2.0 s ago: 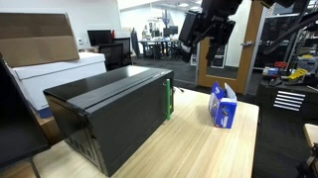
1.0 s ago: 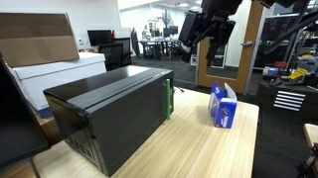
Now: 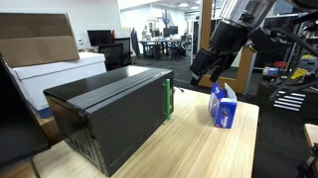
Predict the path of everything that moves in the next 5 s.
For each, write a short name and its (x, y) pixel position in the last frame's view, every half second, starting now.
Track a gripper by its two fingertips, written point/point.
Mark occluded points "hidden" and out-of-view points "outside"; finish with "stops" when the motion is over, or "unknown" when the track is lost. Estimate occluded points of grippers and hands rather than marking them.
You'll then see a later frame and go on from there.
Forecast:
black microwave door with green handle: (132, 120) (132, 120) (132, 120) (132, 120) (132, 120) (132, 120) (132, 120) (132, 120) (132, 120) (133, 121) (140, 125)
gripper: (212, 81)/(194, 85) (207, 86)/(193, 92) (186, 82)/(173, 87) (179, 85)/(171, 92) (176, 92)/(168, 98) (175, 94)/(167, 100) (177, 99)/(170, 106) (172, 97)/(165, 104) (166, 95)/(163, 98) (167, 95)/(166, 96) (187, 103)/(185, 105)

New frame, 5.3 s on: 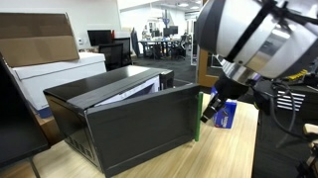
gripper: (208, 118)/(204, 122) (232, 136)/(226, 153) (232, 132)/(221, 149) (231, 132)/(220, 148) (238, 136)/(229, 155) (236, 137)/(230, 158) (240, 125)/(233, 141) (247, 125)/(241, 141) (253, 133)/(248, 150) (257, 140)/(255, 159) (258, 141)/(256, 161)

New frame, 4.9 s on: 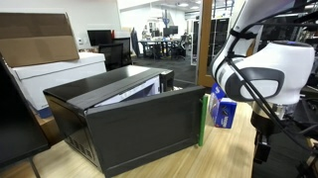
gripper: (258, 141)/(257, 161) (248, 137)/(242, 153) (240, 135)/(233, 150) (239, 136)/(232, 152) (234, 131)/(228, 147) (235, 134)/(230, 152) (241, 137)/(236, 155) (244, 135)/(240, 155) (238, 125)/(243, 147) (227, 119)/(236, 140) (216, 115)/(229, 135)

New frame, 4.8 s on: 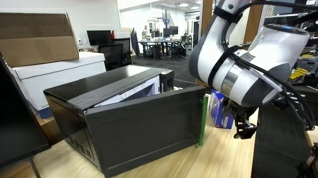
gripper: (224, 117)/(235, 137) (207, 114)/(221, 134) (225, 130)/(240, 151) (240, 138)/(254, 160) (244, 143)/(255, 166) (244, 143)/(255, 166) (238, 134)/(246, 154) (226, 112)/(229, 129) (218, 88)/(214, 100) (202, 74)/(193, 83) (188, 77)/(179, 87)

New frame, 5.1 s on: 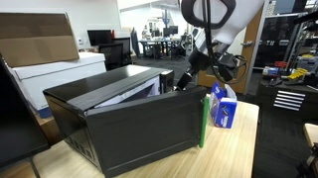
black microwave door with green handle: (147, 130) (161, 150) (165, 158) stops
gripper: (186, 82)/(177, 92) (183, 112)/(175, 125) (189, 116)/(185, 130) (197, 138)/(205, 158) (210, 143)/(224, 165) (212, 136)/(226, 156) (203, 123)/(208, 141) (196, 109)/(189, 122) (180, 97)/(171, 108) (178, 103)/(171, 112) (180, 98)/(175, 108)

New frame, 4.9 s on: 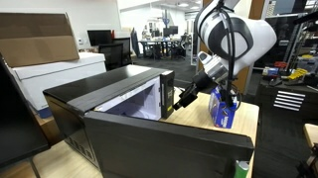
gripper: (180, 98)/(174, 108) (180, 95)/(175, 105) (181, 98)/(175, 107) (177, 102)/(169, 110) (174, 109)/(166, 118) (174, 109)/(166, 118) (166, 109)/(158, 118) (156, 105)/(148, 114) (159, 107)/(151, 116) (158, 107)/(150, 116) (154, 110)/(146, 118)

